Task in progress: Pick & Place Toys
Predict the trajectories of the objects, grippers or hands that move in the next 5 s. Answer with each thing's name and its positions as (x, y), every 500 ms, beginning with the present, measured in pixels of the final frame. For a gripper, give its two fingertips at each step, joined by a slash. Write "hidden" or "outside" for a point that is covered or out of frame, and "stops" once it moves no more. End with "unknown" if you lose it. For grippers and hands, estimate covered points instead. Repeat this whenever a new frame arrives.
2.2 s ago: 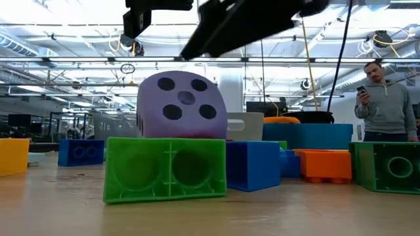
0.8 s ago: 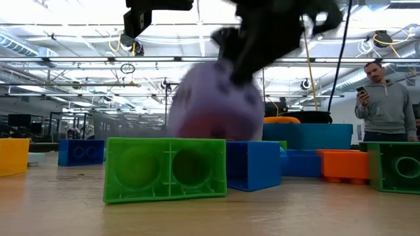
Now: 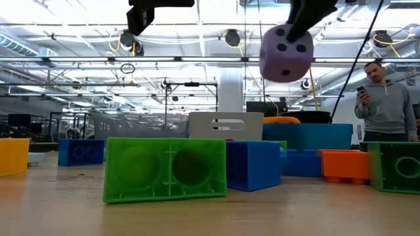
purple plush die: (286, 53) (312, 104) (313, 113) (315, 123) (317, 130) (317, 136) stops
robot's left gripper: (194, 2)/outside (194, 1)/outside (194, 1)/outside (194, 1)/outside (194, 1)/outside (195, 1)/outside (195, 3)/outside (194, 10)/(195, 7) (191, 23)/(192, 20) stops
robot's right gripper: (294, 38)/(290, 36) (316, 85)/(315, 81) (317, 97)/(314, 92) (318, 100)/(314, 94) (320, 106)/(313, 96) (311, 66)/(306, 61) outside/(337, 21) outside outside outside outside

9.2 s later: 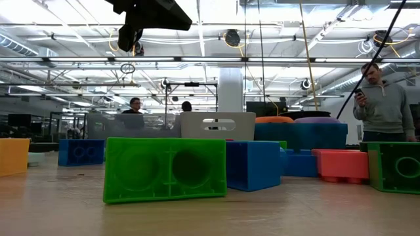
light blue card box: hidden hidden hidden hidden hidden hidden hidden (305, 55) (287, 67) (285, 59) (282, 55)
orange toy block: (341, 167) (338, 166) (334, 166) stops
robot's left gripper: (190, 26)/(191, 23) (190, 26)/(191, 23) (190, 26)/(191, 23) (190, 26)/(191, 23) (190, 26)/(191, 23) (190, 26)/(191, 23) (204, 11)/(205, 7) (215, 20)/(216, 18) (228, 64)/(229, 62) (236, 54)/(247, 31) (261, 58)/(280, 28)
robot's right gripper: outside outside outside outside outside outside outside/(417, 31) (311, 70)/(304, 55) (294, 76)/(291, 58) (292, 72)/(290, 54) (288, 64)/(287, 46)

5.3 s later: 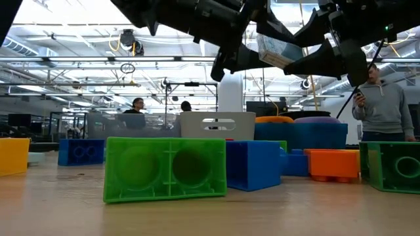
light blue card box: (280, 52) (254, 31) (237, 46) (226, 86) (219, 109) hidden hidden hidden hidden hidden hidden
robot's left gripper: (276, 61)/(293, 39) (269, 44)/(273, 39) (216, 50)/(219, 49) (214, 103)/(216, 104) (211, 125)/(214, 127) (208, 126)/(214, 130) (209, 92)/(221, 89) (236, 42)/(246, 25) (232, 56)/(244, 40) stops
robot's right gripper: (288, 64)/(287, 46) (286, 59)/(285, 46) (283, 63)/(283, 54) (280, 57)/(280, 51) (280, 57)/(280, 51) (280, 58)/(280, 52) (280, 58)/(280, 52) (317, 28)/(298, 36) outside/(382, 91) outside/(408, 132) outside/(416, 154)

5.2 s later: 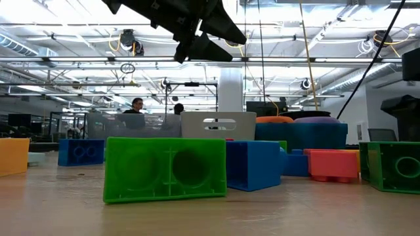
clear plastic card box: hidden (378, 116) (302, 51) (271, 48) (248, 39) (221, 45) (198, 91) (204, 110) (213, 119) (218, 121) hidden
robot's left gripper: (232, 58)/(244, 41) (235, 54)/(248, 33) (257, 50)/(271, 23) (259, 48)/(272, 21) (261, 48)/(264, 42) (210, 36)/(213, 33) (198, 89)/(201, 89) (206, 95)/(208, 96) (210, 111)/(213, 113) (212, 110)/(221, 113) (218, 112)/(229, 111)
robot's right gripper: outside/(415, 152) outside/(385, 111) (314, 68)/(308, 53) (285, 64)/(285, 48) (283, 65)/(285, 49) (282, 61)/(284, 50) (276, 62)/(278, 55) stops

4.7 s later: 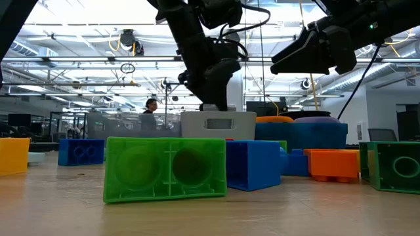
robot's left gripper: (215, 110)/(225, 112) (217, 109)/(226, 107) (166, 24)/(173, 7) outside outside outside outside outside outside outside outside

